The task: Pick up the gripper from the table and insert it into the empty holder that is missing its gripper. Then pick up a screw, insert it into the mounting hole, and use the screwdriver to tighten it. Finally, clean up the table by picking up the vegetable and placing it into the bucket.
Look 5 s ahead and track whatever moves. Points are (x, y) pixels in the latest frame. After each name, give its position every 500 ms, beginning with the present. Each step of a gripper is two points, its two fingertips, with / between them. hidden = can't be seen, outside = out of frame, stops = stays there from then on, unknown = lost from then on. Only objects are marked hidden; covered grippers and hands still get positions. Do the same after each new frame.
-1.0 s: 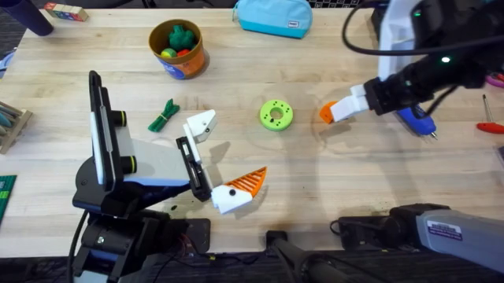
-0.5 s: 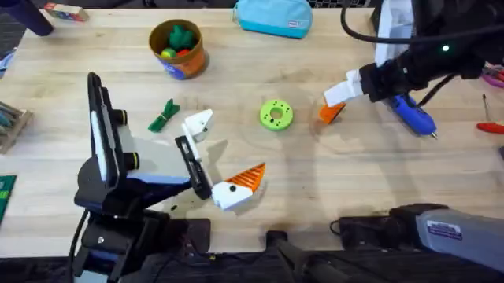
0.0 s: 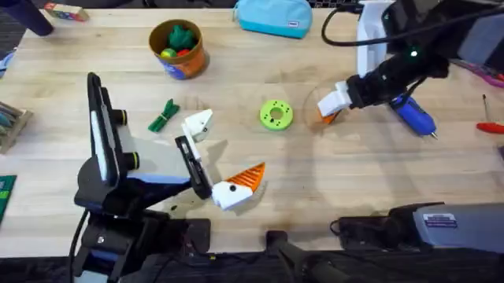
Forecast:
orange gripper finger piece: (332, 112) (332, 112) (332, 108) (318, 97) (291, 105) (266, 119) (250, 117) (234, 120) (230, 113) (228, 113) (226, 119)
robot's right gripper: (329, 113)/(354, 106) (338, 110)/(346, 108) (346, 105)/(346, 105) (335, 88)/(335, 88) (310, 102)/(310, 102) (279, 122)/(279, 122) (263, 116)/(263, 116) (248, 118)/(248, 118) (244, 112)/(244, 112) (241, 114)/(241, 114) (247, 111)/(247, 111)

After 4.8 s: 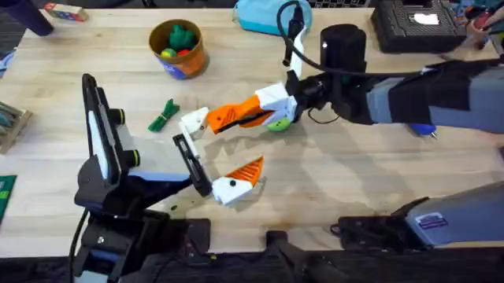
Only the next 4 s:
orange gripper finger piece: (227, 118) (224, 119) (222, 121) (213, 122) (210, 121) (210, 122) (211, 123) (213, 125) (215, 128)
robot's right gripper: (242, 116)/(242, 116) (240, 117)/(240, 117) (236, 120)/(236, 120) (223, 121)/(223, 121) (216, 118)/(216, 118) (217, 118)/(217, 118) (218, 118)/(221, 122) (216, 114)/(222, 121) (218, 108)/(226, 119)

